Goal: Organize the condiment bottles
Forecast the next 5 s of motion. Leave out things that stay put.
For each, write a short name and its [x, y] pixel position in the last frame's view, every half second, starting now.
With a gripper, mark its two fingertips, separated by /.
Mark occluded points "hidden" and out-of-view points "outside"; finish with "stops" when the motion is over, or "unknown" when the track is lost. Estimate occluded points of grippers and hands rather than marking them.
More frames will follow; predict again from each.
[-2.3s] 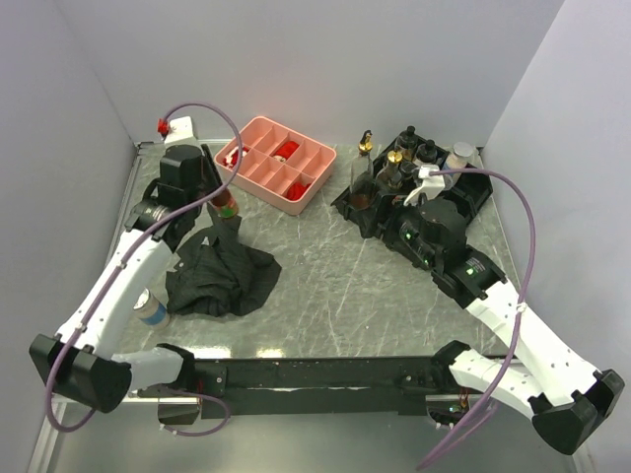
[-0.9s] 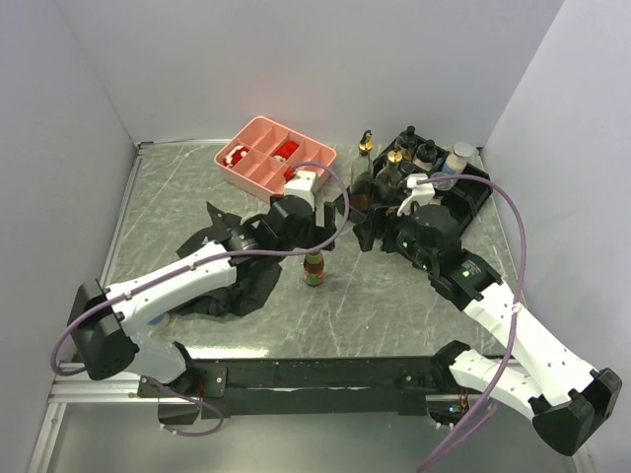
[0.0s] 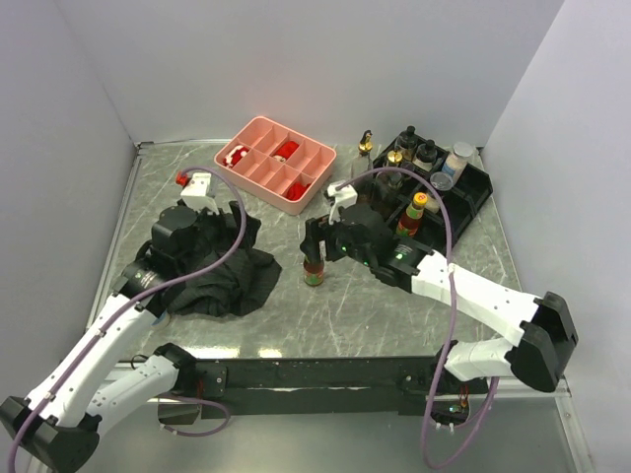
red sauce bottle with yellow cap: [314, 266] [313, 266] [318, 268] [365, 260] [430, 243] [439, 230] [434, 226] stops
robot's left gripper: [225, 218]/[258, 221] [219, 217]/[253, 219] [212, 214]/[247, 215] [212, 214]/[247, 215] [205, 213]/[241, 212] [203, 213]/[239, 212] [201, 213]/[237, 212] [196, 213]/[233, 210] [183, 217]/[220, 207] [164, 242]/[195, 218] [134, 283]/[150, 246]
robot's right gripper: [301, 246]/[327, 235] [298, 248]/[317, 240] [309, 246]/[321, 241] [361, 241]/[374, 239] [440, 215]/[454, 218] [446, 205]/[460, 210] [437, 208]/[449, 213] [431, 205]/[453, 214] [431, 195]/[463, 209] [421, 192]/[455, 202] [411, 196]/[444, 203]

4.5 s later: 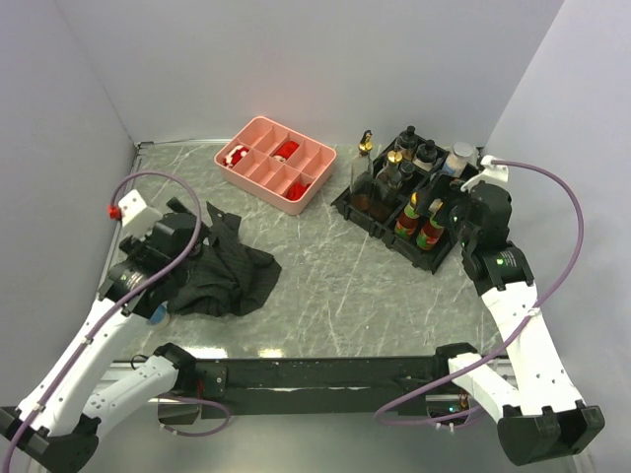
blue-labelled shaker jar with silver lid: [151, 308] [151, 308] [151, 308] [151, 308] [147, 300] [132, 252] [162, 212] [254, 209] [310, 240] [320, 268] [320, 268]
robot's left gripper: [162, 246]/[192, 220] [132, 285]/[148, 247] [110, 307]/[120, 269] [127, 314]/[137, 279] [133, 310]/[138, 287] [108, 261]/[117, 238] [129, 213]/[149, 196] [240, 197]/[261, 198] [297, 229]/[318, 237] [311, 252]/[330, 261] [309, 243]/[340, 255]
robot's right gripper: [420, 192]/[453, 202] [411, 196]/[444, 203] [408, 197]/[441, 204] [407, 198]/[441, 205] [406, 200]/[439, 207] [403, 203]/[435, 208] [398, 205]/[429, 208] [399, 207]/[430, 209] [403, 213]/[435, 215] [405, 217]/[438, 219] [407, 221]/[439, 224]

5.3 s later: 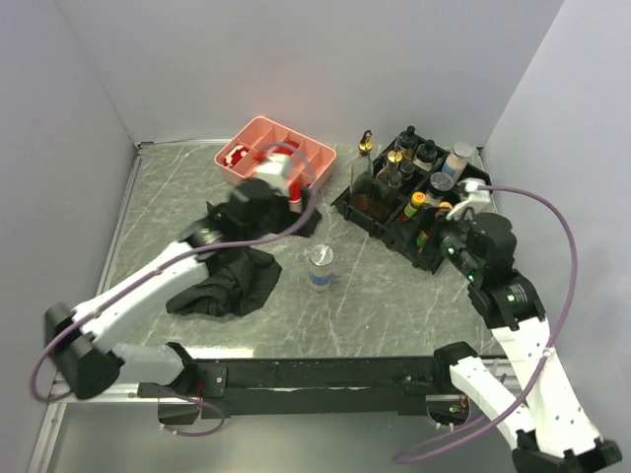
blue-labelled shaker jar with silver lid: [320, 268] [320, 268] [320, 268] [320, 268] [320, 268] [320, 268] [334, 273] [361, 239] [441, 196] [487, 179] hidden
robot's left gripper: [287, 210]/[320, 216] [230, 221]/[262, 228] [223, 228]/[255, 236] [223, 228]/[256, 236] [222, 228]/[255, 235] [221, 227]/[254, 235] [218, 227]/[252, 234] [218, 228]/[252, 235] [220, 228]/[254, 235] [223, 229]/[256, 236] [230, 231]/[262, 240]
robot's right gripper: [391, 224]/[421, 225] [323, 248]/[355, 240] [305, 256]/[337, 245] [305, 261]/[336, 250] [306, 259]/[333, 249] [305, 261]/[333, 251] [312, 262]/[334, 255] [344, 235]/[369, 230] [434, 173]/[463, 179] [495, 152]/[518, 165] [486, 147]/[506, 159]

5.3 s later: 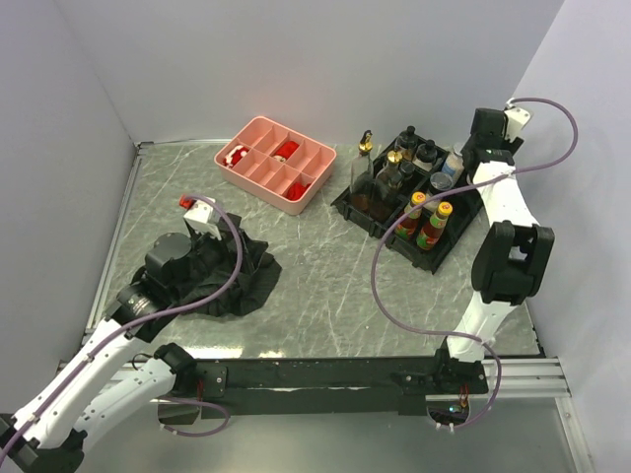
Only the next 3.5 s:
robot's right gripper: [480, 151]/[499, 163] [471, 161]/[489, 173] [473, 166]/[490, 178] [470, 164]/[494, 181] [471, 157]/[496, 178] [401, 181]/[433, 196] [374, 225]/[403, 229] [369, 231]/[398, 230]

